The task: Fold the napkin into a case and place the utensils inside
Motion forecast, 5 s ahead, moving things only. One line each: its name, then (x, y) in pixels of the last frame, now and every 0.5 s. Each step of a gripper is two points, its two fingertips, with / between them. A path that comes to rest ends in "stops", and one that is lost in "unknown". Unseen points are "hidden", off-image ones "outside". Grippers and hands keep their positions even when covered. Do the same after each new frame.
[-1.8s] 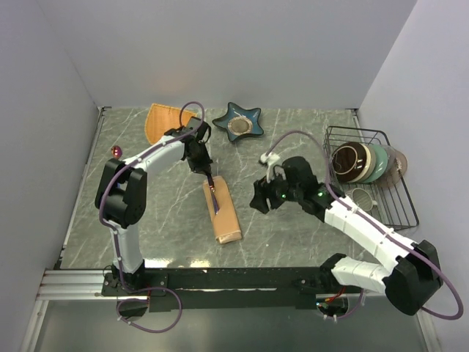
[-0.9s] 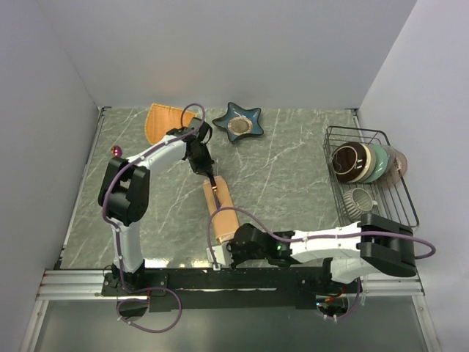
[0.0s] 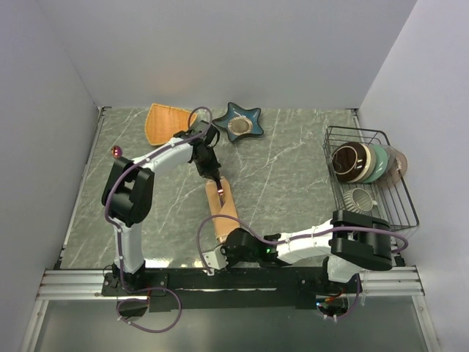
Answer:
iridescent knife: (221, 194) (222, 196) (222, 196) (222, 196) (223, 199) (226, 202) (227, 204) stops
robot's left gripper: (218, 179)/(218, 178) (220, 182)/(220, 182) (219, 177)/(219, 177) (220, 179)/(221, 179) (223, 185)/(223, 185) (226, 190)/(226, 190) (228, 192)/(228, 192) (225, 192)/(236, 191) (208, 159)/(218, 156) (209, 178)/(209, 178) (224, 190)/(224, 190)
robot's right gripper: (222, 245)/(222, 245) (221, 244)/(221, 244) (221, 244)/(221, 244) (221, 244)/(220, 244) (218, 243)/(218, 243) (218, 243)/(218, 243) (218, 243)/(218, 243) (219, 244)/(218, 243) (224, 255)/(221, 246) (225, 196)/(227, 193) (223, 200)/(224, 200)

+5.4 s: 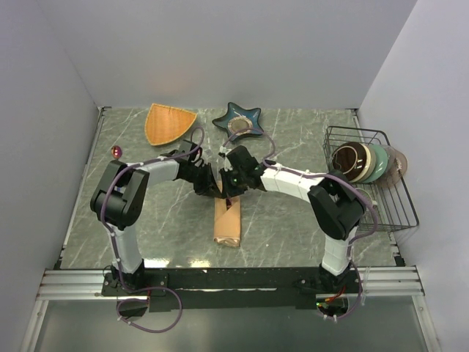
iridescent spoon: (117, 168) (117, 168) (117, 168) (117, 168) (117, 168) (117, 168) (117, 168) (117, 168) (117, 168) (117, 168) (141, 169)
robot's left gripper: (222, 196)/(222, 196) (220, 199)/(220, 199) (219, 199)/(219, 199) (219, 199)/(219, 199) (216, 184)/(221, 180) (164, 160)/(169, 155) (137, 171)/(142, 165) (103, 159)/(113, 155) (109, 165)/(117, 163) (115, 167)/(120, 166) (120, 160)/(120, 160)
robot's right gripper: (223, 196)/(223, 196) (222, 194)/(222, 194) (224, 196)/(224, 196) (225, 195)/(225, 195) (221, 189)/(224, 187) (223, 236)/(224, 233) (221, 242)/(222, 240) (212, 229)/(216, 219) (221, 199)/(229, 189) (228, 201)/(236, 191) (231, 201)/(239, 191)

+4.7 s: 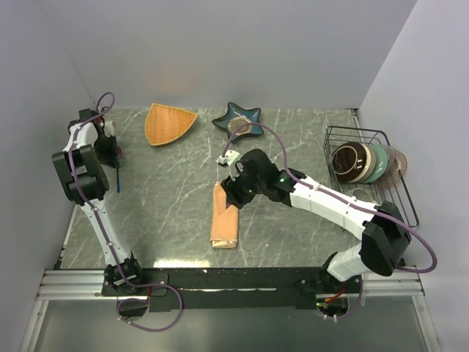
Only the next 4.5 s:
iridescent spoon: (117, 168) (164, 170) (211, 171) (221, 178) (221, 187) (221, 193) (221, 197) (221, 202) stops
robot's left gripper: (116, 167)/(119, 166) (136, 154)/(136, 154) (215, 159)/(215, 159) (221, 172)/(221, 172) (223, 181)/(223, 181) (222, 192)/(222, 192) (221, 197)/(221, 197) (222, 202)/(222, 202) (219, 206)/(223, 206) (212, 164)/(236, 163)
robot's right gripper: (228, 201)/(236, 191) (240, 203)/(248, 193) (252, 199)/(262, 193) (251, 202)/(261, 198) (251, 202)/(261, 197) (250, 201)/(261, 197) (250, 201)/(261, 196) (250, 201)/(260, 196) (250, 201)/(261, 196) (255, 190)/(273, 181)

